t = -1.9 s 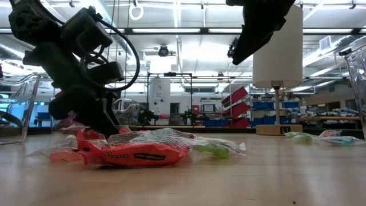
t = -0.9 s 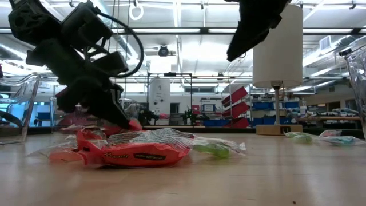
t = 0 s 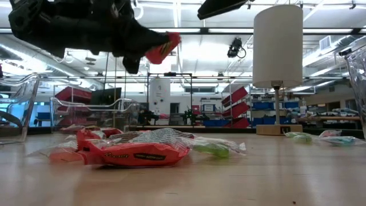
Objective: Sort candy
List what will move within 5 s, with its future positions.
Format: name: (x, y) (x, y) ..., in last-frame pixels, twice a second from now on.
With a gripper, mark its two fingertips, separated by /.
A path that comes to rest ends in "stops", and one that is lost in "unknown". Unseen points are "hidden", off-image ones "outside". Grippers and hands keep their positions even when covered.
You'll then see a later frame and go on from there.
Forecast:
red Reese's candy packet: (162, 48) (176, 25) (177, 21) (177, 22) (181, 22) (199, 14) (214, 8) hidden hidden hidden hidden
robot's left gripper: (169, 43)/(169, 41) (181, 19)/(181, 17) (182, 15)/(182, 12) (182, 16)/(182, 13) (182, 22)/(182, 18) (182, 33)/(181, 23) (181, 40)/(179, 30) (180, 41)/(179, 32) (181, 40)/(179, 31) (181, 41)/(180, 32) (180, 43)/(180, 34)
robot's right gripper: (200, 14)/(200, 17) (194, 6)/(194, 9) (188, 10)/(189, 12) (186, 10)/(187, 11) (186, 12)/(186, 12) (189, 6)/(189, 6) outside outside outside outside outside

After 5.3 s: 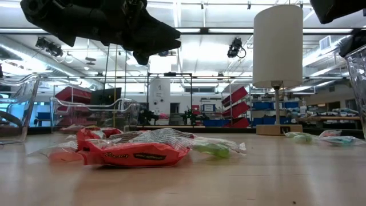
red Reese's candy packet: (126, 140) (126, 140) (126, 140) (126, 140) (126, 140) (126, 140) (126, 140) (126, 140) (127, 140) (134, 125) (159, 54)
robot's left gripper: (180, 43)/(179, 35) (180, 46)/(179, 38) (160, 75)/(152, 67) (121, 115)/(108, 108) (125, 108)/(111, 102) (131, 108)/(112, 104) (136, 129)/(113, 129) (137, 145)/(114, 148) (138, 145)/(120, 147) (134, 144)/(126, 145) (161, 52)/(156, 46)
robot's right gripper: outside outside outside outside/(325, 3) outside/(308, 4) outside/(308, 4) outside/(307, 2) outside/(306, 0) outside/(304, 0) outside outside

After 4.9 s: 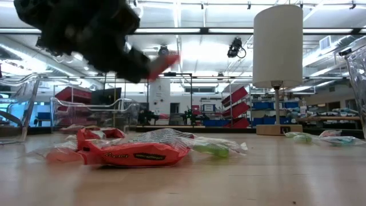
red Reese's candy packet: (160, 68) (154, 1) (160, 3) (164, 5) (166, 5) (170, 5) (182, 3) (194, 0) hidden hidden hidden
robot's left gripper: (155, 79)/(149, 76) (161, 0)/outside (158, 1)/outside (166, 11)/outside (167, 12)/(162, 1) (166, 15)/(162, 4) (167, 18)/(161, 3) (170, 26)/outside (170, 33)/(160, 8) (169, 35)/(159, 11) (170, 35)/(160, 11)

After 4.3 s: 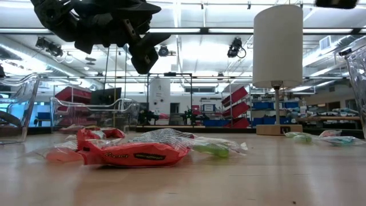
robot's left gripper: (169, 35)/(159, 11) (169, 35)/(159, 11) (170, 35)/(160, 12) (172, 37)/(163, 15) (172, 37)/(163, 15) (173, 39)/(164, 17) (173, 39)/(164, 17) (173, 39)/(164, 17) (173, 39)/(164, 17) (170, 47)/(162, 26) (166, 53)/(157, 31)

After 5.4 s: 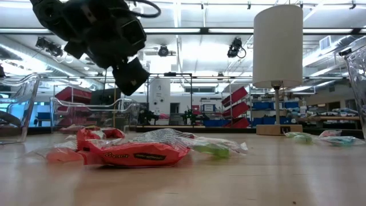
robot's left gripper: (148, 75)/(136, 54) (124, 121)/(125, 109) (116, 129)/(118, 120) (109, 108)/(109, 105) (94, 127)/(97, 128) (95, 132)/(97, 134) (108, 130)/(108, 131) (107, 127)/(107, 127) (94, 126)/(93, 127) (92, 132)/(91, 135) (97, 133)/(97, 133)
robot's right gripper: outside (338, 8)/(338, 8) (307, 19)/(307, 19) (296, 22)/(296, 22) (294, 21)/(294, 21) (294, 21)/(294, 21) (289, 19)/(289, 19) (285, 21)/(285, 21) (280, 24)/(280, 24) (279, 24)/(279, 24) (277, 23)/(277, 23)

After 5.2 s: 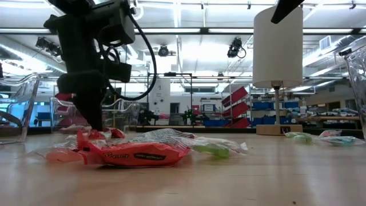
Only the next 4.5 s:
red and white candy packet: (97, 136) (152, 100) (197, 51) (198, 47) (203, 39) (204, 41) (205, 40) (209, 25) stops
robot's left gripper: (100, 132)/(100, 132) (162, 94)/(162, 94) (192, 49)/(192, 49) (192, 46)/(192, 46) (198, 34)/(199, 34) (198, 37)/(198, 36) (198, 38)/(198, 38) (203, 17)/(203, 17) stops
robot's right gripper: (276, 22)/(276, 22) (242, 20)/(242, 20) (215, 32)/(216, 32) (205, 32)/(207, 29) (203, 38)/(205, 34) (211, 31)/(214, 26) (213, 24)/(217, 22) (217, 22)/(223, 26) (217, 19)/(224, 25) (212, 29)/(221, 36)

